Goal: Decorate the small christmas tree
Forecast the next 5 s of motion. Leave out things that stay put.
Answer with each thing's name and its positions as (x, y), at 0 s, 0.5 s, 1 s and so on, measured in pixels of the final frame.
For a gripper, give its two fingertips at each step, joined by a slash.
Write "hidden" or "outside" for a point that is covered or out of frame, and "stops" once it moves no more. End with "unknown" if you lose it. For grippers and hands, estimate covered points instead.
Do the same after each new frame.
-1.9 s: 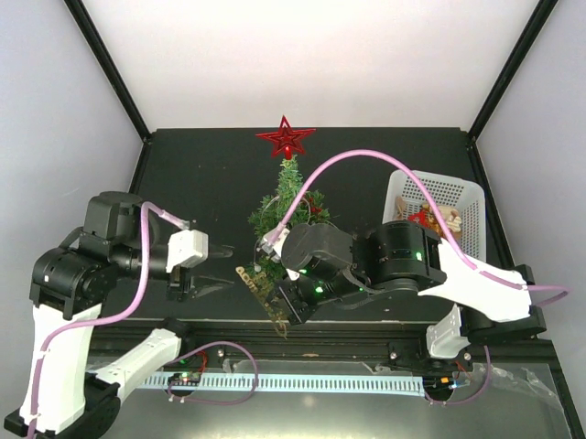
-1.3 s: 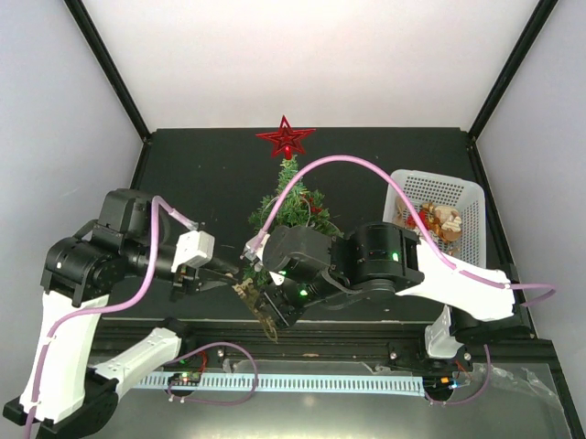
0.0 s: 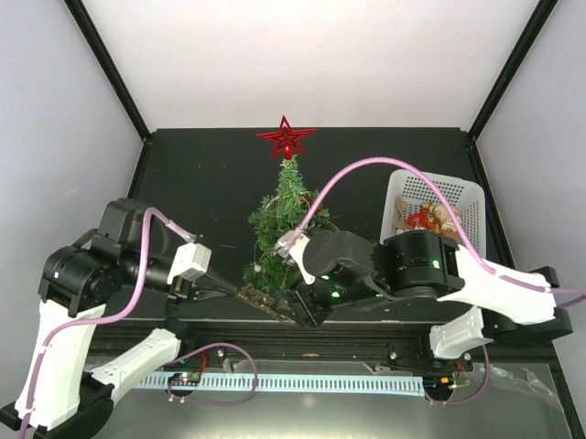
gold glitter lettering ornament: (266, 303) (266, 301) (261, 284) (254, 258) hidden hidden hidden hidden hidden hidden hidden
robot's left gripper: (235, 290)/(235, 290) (235, 290)/(235, 290) (239, 280)/(237, 292) (233, 249)/(238, 273) (231, 245)/(238, 267) (231, 252)/(238, 272) stops
robot's right gripper: (273, 307)/(287, 293) (292, 307)/(297, 299) (286, 298)/(286, 298) (256, 263)/(256, 263) (284, 249)/(284, 249) (292, 240)/(292, 240) (289, 236)/(289, 236) (287, 235)/(287, 235) (285, 243)/(285, 243) (285, 245)/(285, 245) (283, 247)/(297, 243)

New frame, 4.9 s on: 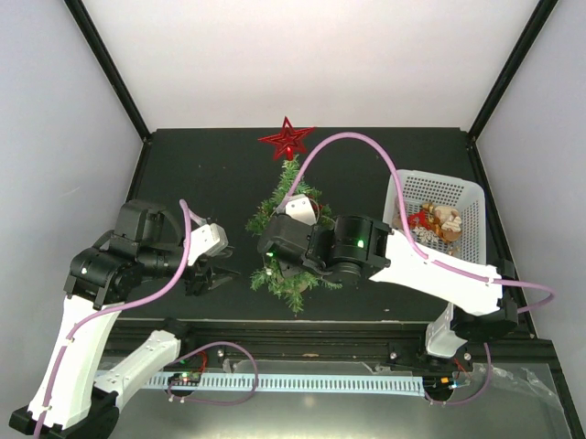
robot's right gripper: (284, 246)/(297, 243) (295, 243)/(296, 243) (293, 251)/(295, 250) (292, 254)/(303, 251) (318, 250)/(330, 248) (298, 253)/(300, 252) (274, 261)/(274, 261) (278, 250)/(278, 250) (282, 240)/(282, 240) (281, 240)/(281, 240) (284, 238)/(286, 238)

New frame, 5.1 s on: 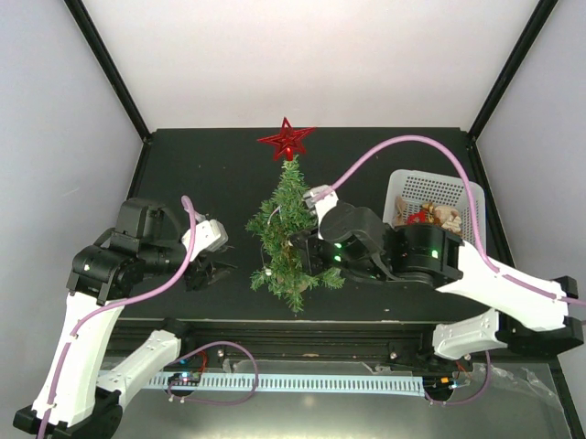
orange ribbon bow: (434, 220) (434, 220) hidden hidden (434, 220) (434, 220) (434, 220) (433, 222) (430, 225) (422, 204) (409, 188)
robot's left gripper: (226, 249)/(235, 268) (226, 235)/(235, 255) (209, 205)/(222, 221) (222, 204)/(234, 217) (230, 189)/(242, 202) (233, 189)/(245, 201) (234, 192)/(245, 202) (234, 193)/(245, 202) (235, 194)/(246, 204) (236, 193)/(247, 204) (234, 185)/(245, 197)
robot's right gripper: (291, 238)/(293, 237) (349, 241)/(351, 241) (396, 245)/(407, 248) (413, 227)/(426, 234) (430, 228)/(442, 239) (446, 230)/(458, 241) (445, 212)/(457, 223) (435, 213)/(444, 222) (433, 222)/(433, 222) (454, 202)/(454, 202) (422, 183)/(422, 183)

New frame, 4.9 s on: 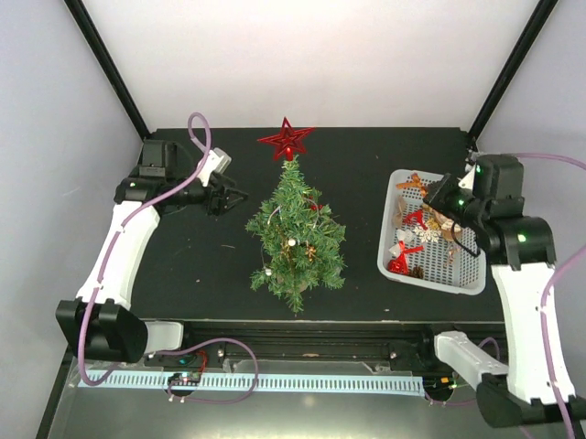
orange ribbon bow: (416, 186) (377, 200) (315, 230) (285, 241) (272, 242) (266, 219) (251, 232) (259, 219) (264, 221) (272, 224) (279, 223)
robot's left gripper: (235, 186)/(246, 197) (225, 192)/(234, 203) (231, 219)/(233, 235) (240, 237)/(237, 253) (246, 236)/(242, 248) (240, 215)/(243, 227) (229, 194)/(236, 204) (227, 184)/(234, 196) (230, 195)/(236, 206) stops
robot's right gripper: (429, 187)/(429, 187) (400, 199)/(400, 199) (331, 223)/(331, 223) (299, 230)/(299, 230) (286, 233)/(286, 233) (282, 211)/(282, 211) (265, 230)/(265, 230) (274, 222)/(274, 222) (282, 229)/(282, 229) (298, 227)/(298, 227) (300, 222)/(300, 222)

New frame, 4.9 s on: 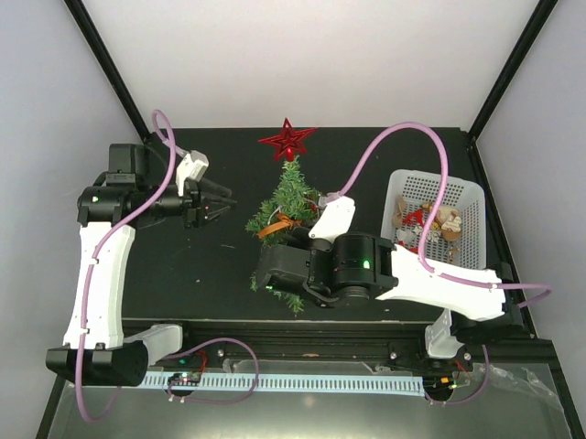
orange ribbon bow: (281, 224) (273, 220) (292, 229) (311, 239) (327, 248) (329, 254) (324, 257) (315, 257) stops
robot's left gripper: (230, 194)/(235, 205) (230, 199)/(235, 210) (230, 203)/(234, 213) (229, 205)/(234, 216) (231, 209)/(235, 219) (231, 209)/(236, 220) (232, 212)/(237, 222) stops
robot's right gripper: (305, 222)/(305, 222) (292, 222)/(292, 222) (290, 218)/(290, 218) (335, 240)/(335, 240) (350, 251)/(350, 251) (352, 259)/(352, 259) (340, 260)/(340, 260) (328, 259)/(328, 259) (334, 262)/(334, 262) (326, 257)/(338, 260) (339, 252)/(347, 254)

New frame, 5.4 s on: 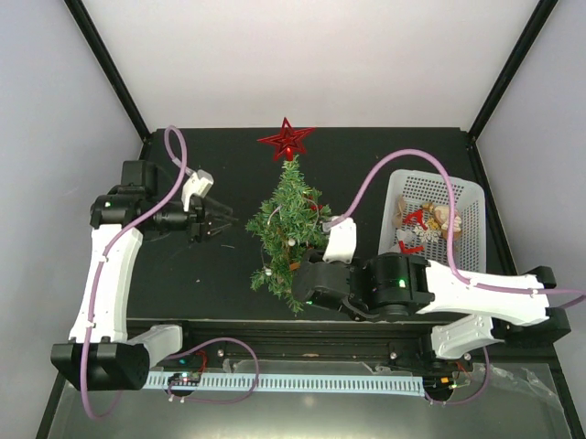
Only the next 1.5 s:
robot's left gripper: (231, 213)/(236, 222) (207, 183)/(223, 214) (194, 230)/(216, 273) (199, 247)/(220, 288)
robot's right gripper: (305, 254)/(316, 254) (330, 240)/(367, 242) (415, 249)/(440, 254) (388, 257)/(421, 255)

